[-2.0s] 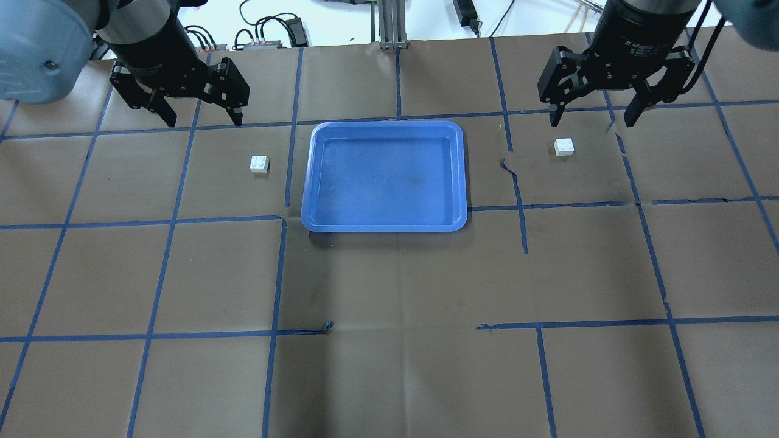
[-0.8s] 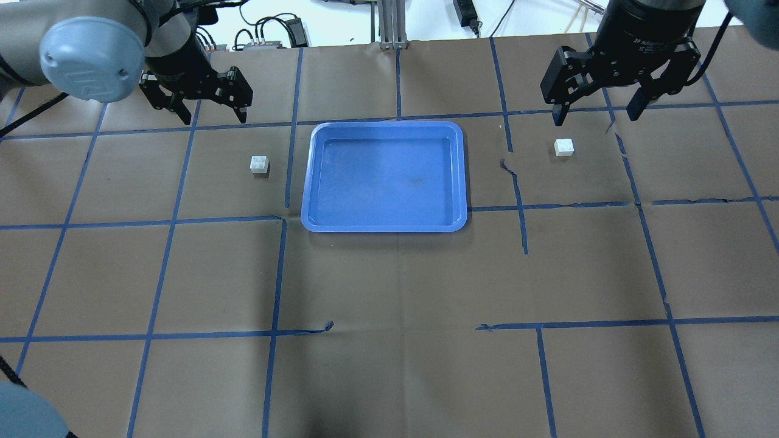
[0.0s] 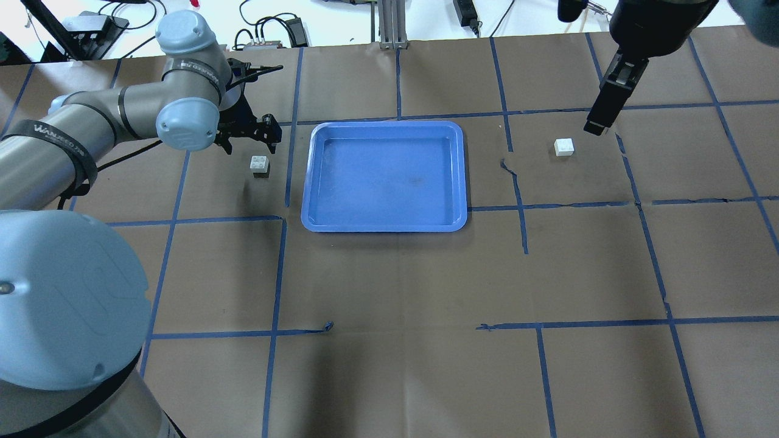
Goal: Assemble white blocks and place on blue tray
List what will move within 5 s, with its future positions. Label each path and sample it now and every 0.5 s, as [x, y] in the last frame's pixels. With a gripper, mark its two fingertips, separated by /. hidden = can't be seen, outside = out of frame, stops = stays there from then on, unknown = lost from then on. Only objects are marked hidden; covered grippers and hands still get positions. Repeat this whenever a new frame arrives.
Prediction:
small white block: [259, 164] [259, 164] [259, 163] [258, 161] [258, 159] [288, 138] [341, 141] [360, 151] hidden hidden hidden
robot's left gripper: [231, 149]/[270, 148] [240, 159]/[278, 159] [241, 160]/[278, 161] [248, 162]/[272, 163] [253, 158]/[268, 159] [281, 136]/[297, 136] [340, 140]/[355, 145] [362, 144]/[369, 157] [373, 157]/[376, 171] [381, 171]/[383, 184] [380, 173]/[383, 189]
robot's right gripper: [592, 130]/[616, 85] [637, 120]/[638, 73] [660, 100]/[641, 54] [645, 94]/[625, 51] [609, 123]/[595, 87] [592, 143]/[581, 109] [580, 154]/[573, 120] [575, 158]/[568, 125] [573, 163]/[566, 131] [570, 161]/[564, 135] [567, 154]/[564, 142]

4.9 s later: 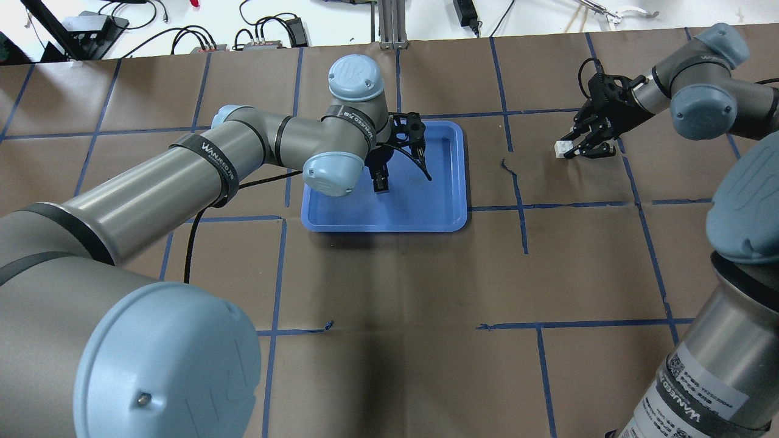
small white block: [564, 148] [570, 133] [576, 118] [570, 116] [540, 125] [490, 135] [442, 149] [411, 162] [400, 167] [398, 169] [392, 174]
robot's left gripper: [380, 174]/[383, 188] [378, 166]/[383, 197] [378, 164]/[383, 196] [375, 154]/[382, 187] [351, 119]/[361, 156] [307, 106]/[329, 143] [242, 115]/[285, 143] [202, 121]/[262, 134] [196, 134]/[259, 142] [188, 127]/[248, 126] [168, 128]/[230, 125]
robot's right gripper: [566, 155]/[564, 142] [571, 144]/[568, 131] [579, 125]/[577, 111] [575, 119]/[572, 105] [544, 134]/[540, 120] [489, 142]/[488, 128] [441, 157]/[441, 143] [406, 171]/[407, 157] [399, 173]/[401, 159] [398, 175]/[400, 161] [392, 181]/[393, 167]

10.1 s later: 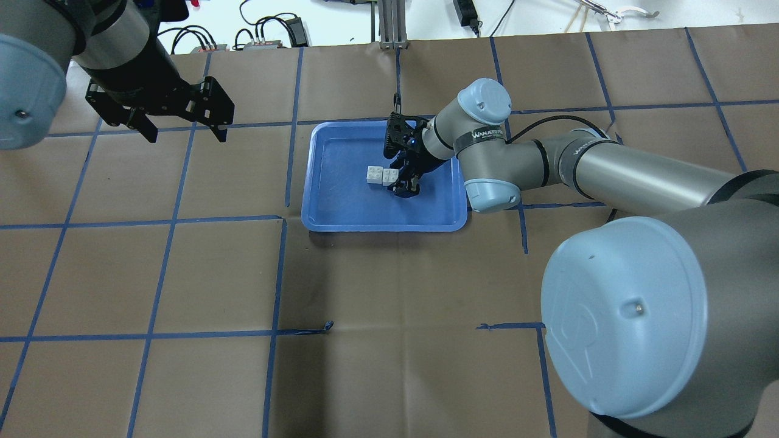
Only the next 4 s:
robot's right gripper: [391, 189]/[393, 169] [391, 190]/[395, 161] [390, 183]/[398, 148] [402, 163]/[413, 129] [466, 142]/[487, 111] [541, 137]/[585, 115] [537, 140]/[602, 133] [528, 137]/[596, 136] [548, 127]/[617, 130]

